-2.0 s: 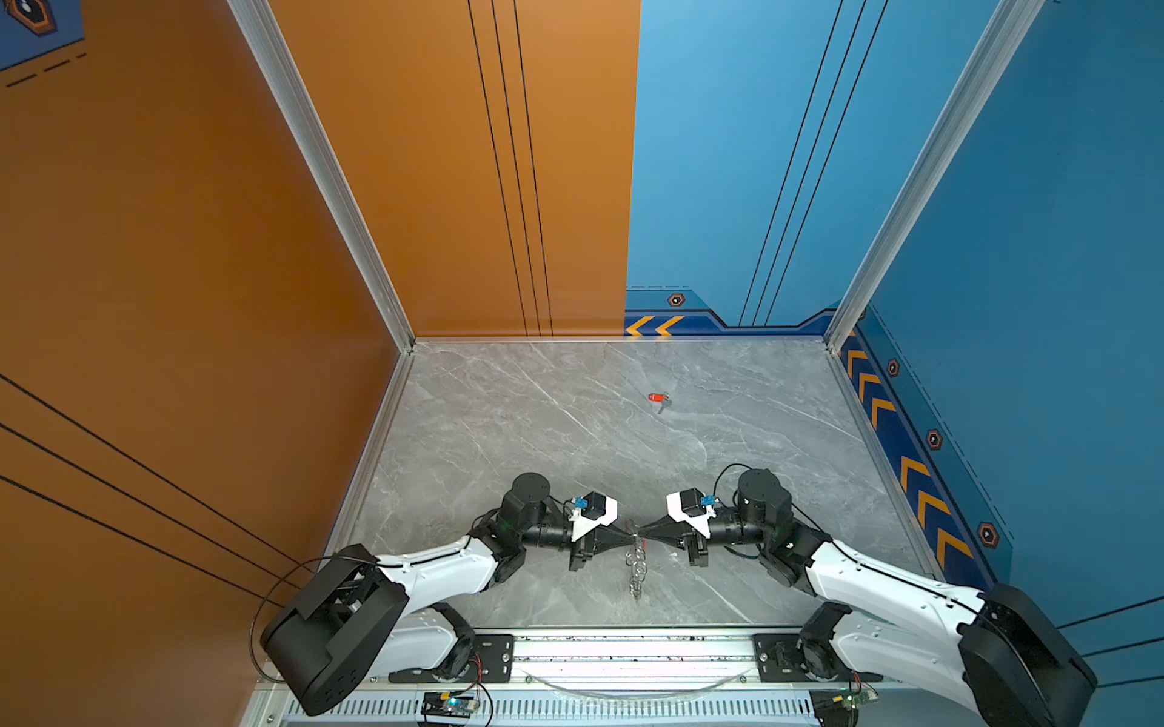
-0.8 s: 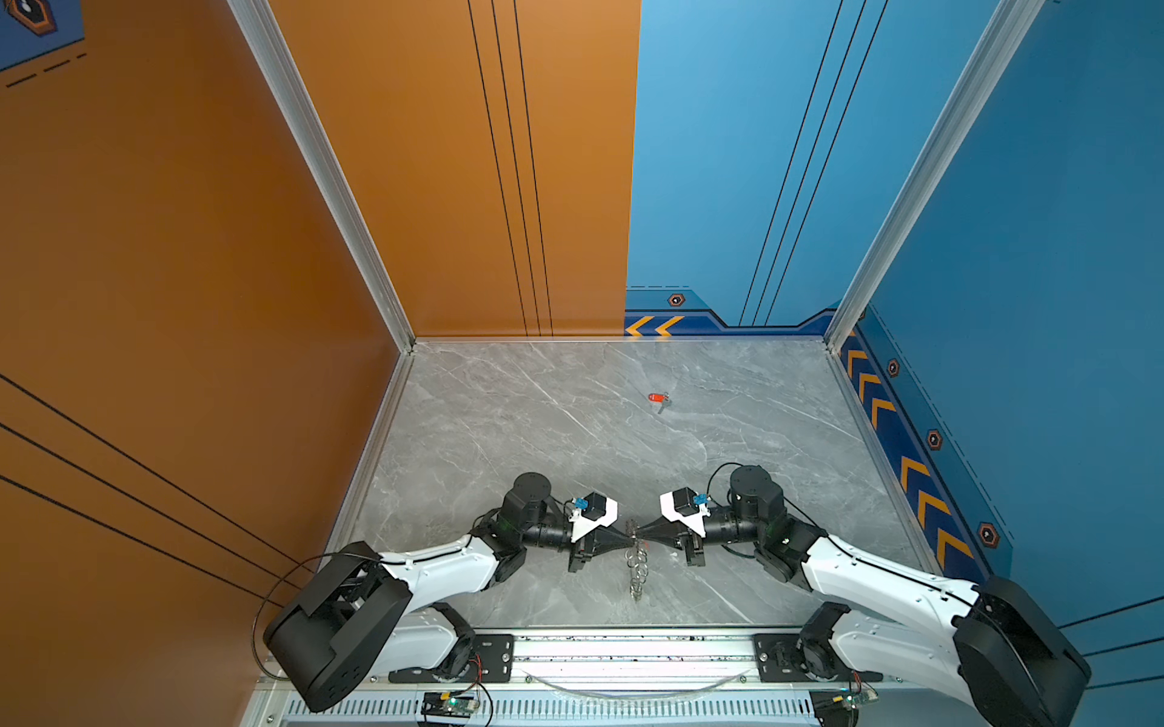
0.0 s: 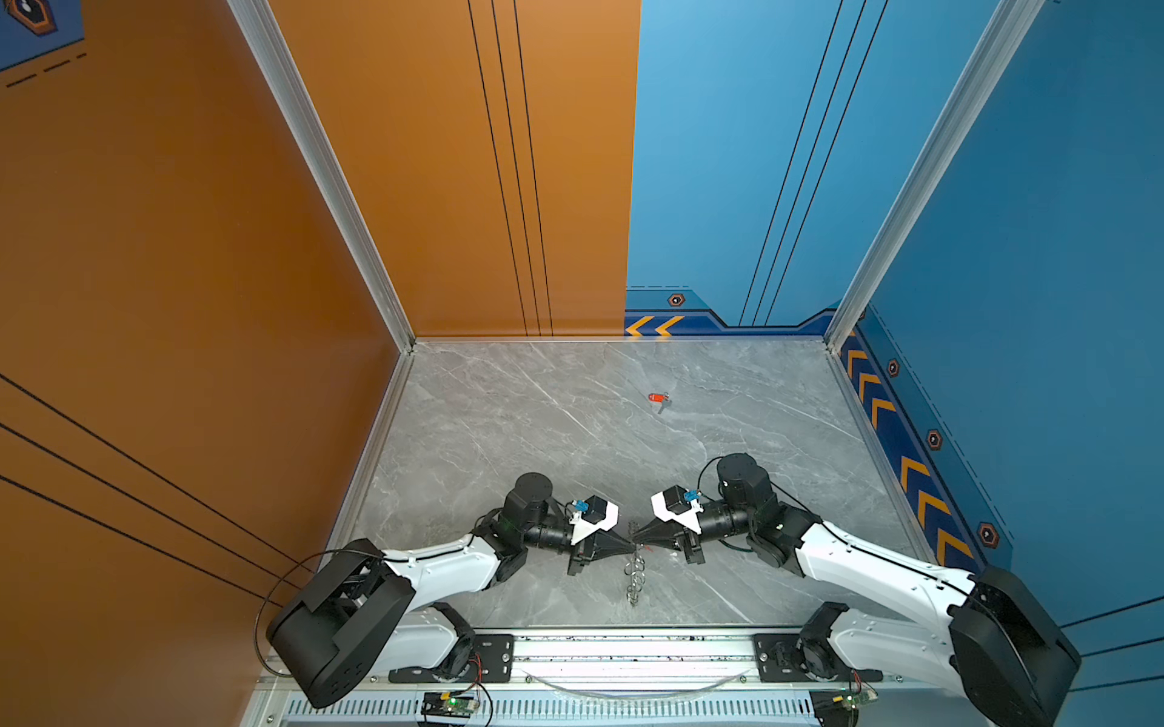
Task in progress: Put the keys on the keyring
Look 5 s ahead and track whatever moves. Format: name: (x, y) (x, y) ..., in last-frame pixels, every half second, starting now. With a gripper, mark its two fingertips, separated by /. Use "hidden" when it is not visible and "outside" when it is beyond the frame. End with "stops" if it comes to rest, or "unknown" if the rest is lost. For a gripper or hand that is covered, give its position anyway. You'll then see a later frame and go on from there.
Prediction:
robot's left gripper: (634, 550)/(634, 550) (636, 549)/(636, 549) (635, 539)/(635, 539) (634, 532)/(634, 532) (634, 532)/(634, 533) (634, 536)/(634, 536) (634, 536)/(634, 536) (634, 536)/(634, 536) (628, 518)/(629, 528) (621, 502)/(625, 515) (622, 509)/(625, 526)
robot's right gripper: (634, 540)/(634, 537) (635, 537)/(634, 529) (640, 517)/(640, 508) (642, 529)/(642, 520) (640, 535)/(640, 526) stops

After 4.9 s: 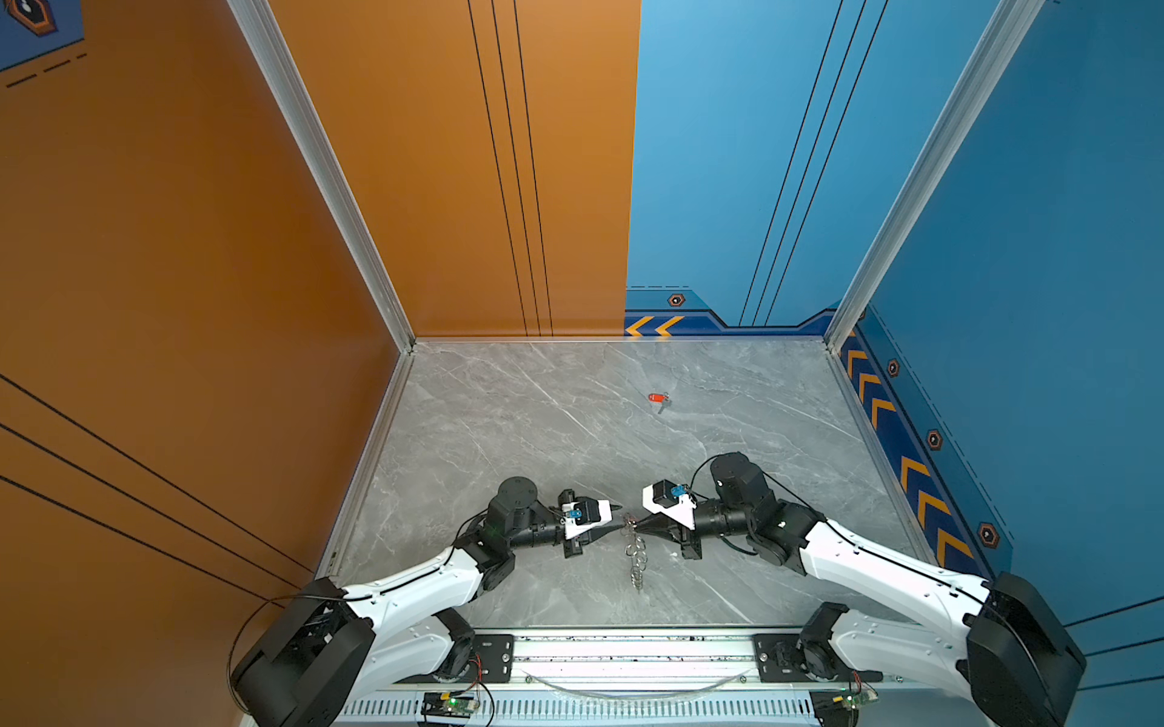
robot's left gripper: (621, 509)/(624, 525) (628, 510)/(629, 526) (630, 513)/(630, 528) (623, 496)/(629, 509) (627, 493)/(641, 510) (624, 501)/(638, 517) (615, 501)/(630, 516) (603, 503)/(617, 516) (611, 510)/(621, 530) (628, 523)/(631, 534) (631, 524)/(631, 526)

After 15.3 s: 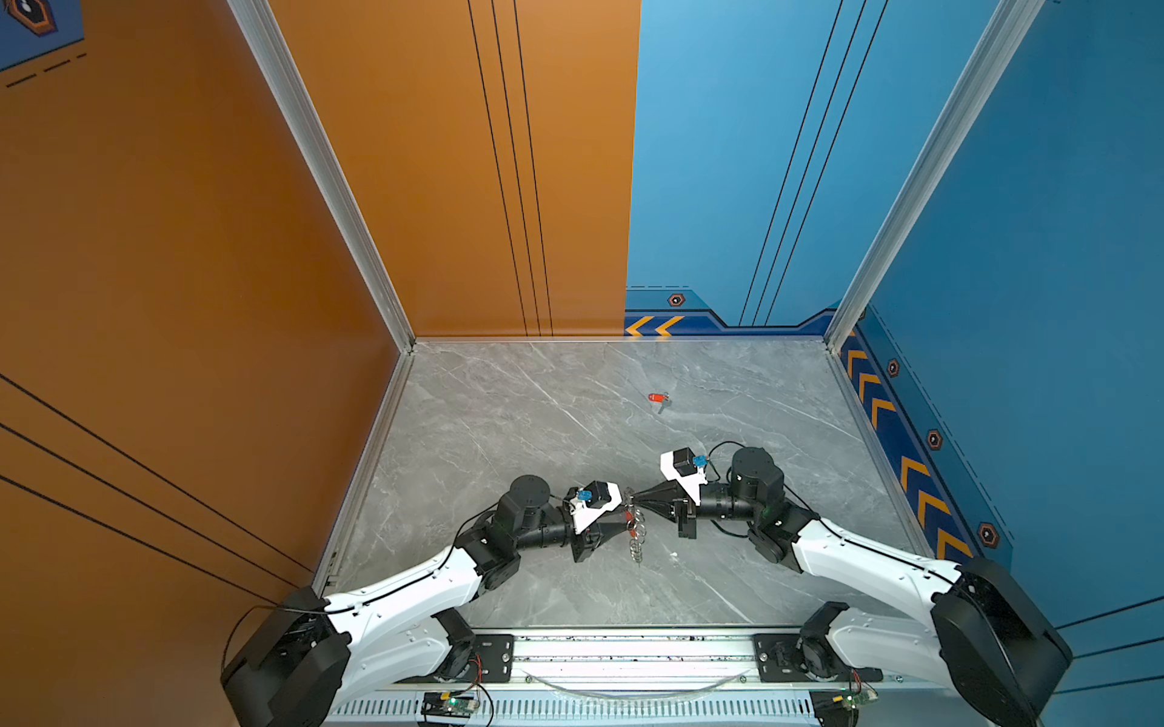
robot's left gripper: (627, 510)/(632, 525) (626, 508)/(630, 522) (625, 510)/(627, 516) (625, 512)/(627, 517) (627, 517)/(627, 518) (626, 524)/(626, 524) (627, 525)/(627, 525) stops
robot's right gripper: (633, 499)/(633, 498) (635, 499)/(635, 499) (633, 511)/(633, 511) (631, 512)/(631, 512) (631, 514)/(631, 513) (631, 525)/(631, 518) stops

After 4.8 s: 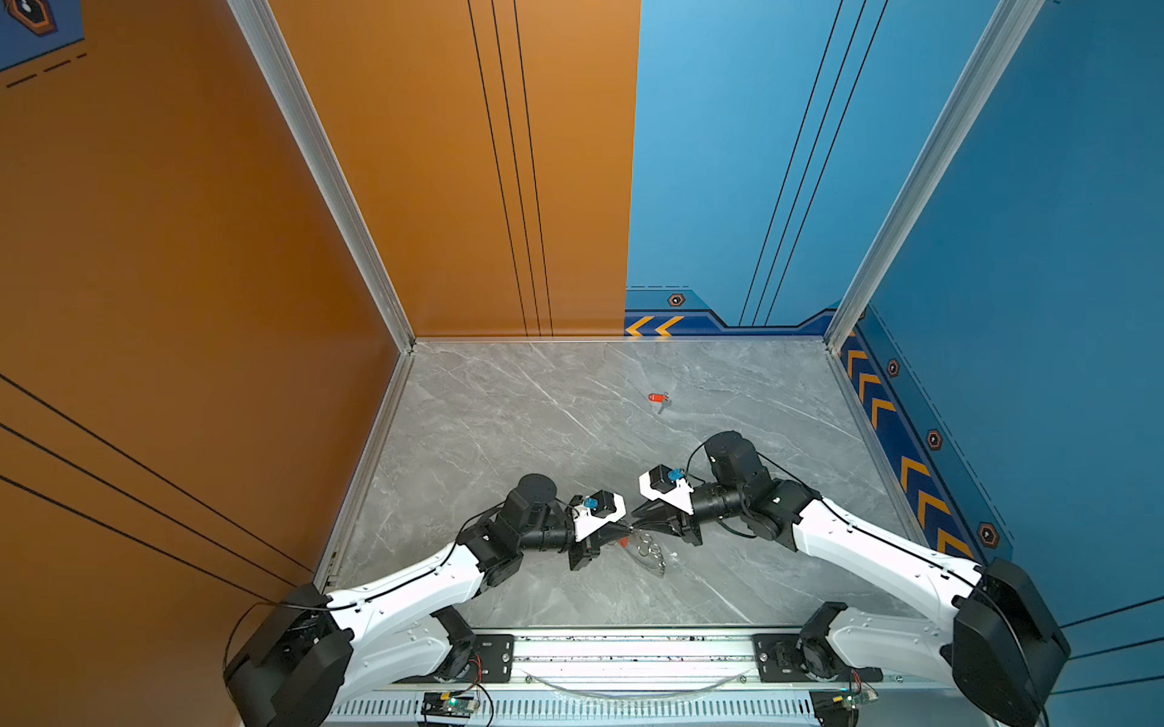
large metal keyring with small rings: (646, 551) (639, 553) (632, 555) (633, 558) (633, 559) (635, 558) (636, 554) (635, 542) (630, 537) (624, 538) (634, 539)
red-headed key: (624, 540) (625, 541) (625, 541) (626, 542) (626, 541) (626, 539) (625, 535) (624, 521) stops
robot's left gripper: (629, 532)/(629, 533) (630, 535)/(630, 535) (629, 533)/(629, 533) (629, 534)/(629, 534) (629, 532)/(629, 532) (629, 531)/(629, 531) (628, 526)/(630, 532) (628, 524)/(629, 529) (620, 506)/(624, 518) stops
robot's right gripper: (634, 525)/(633, 516) (634, 530)/(633, 521) (636, 527)/(635, 517) (634, 527)/(634, 520) (631, 534)/(630, 526) (630, 530)/(630, 525) (631, 522)/(631, 521) (626, 501)/(626, 500) stops

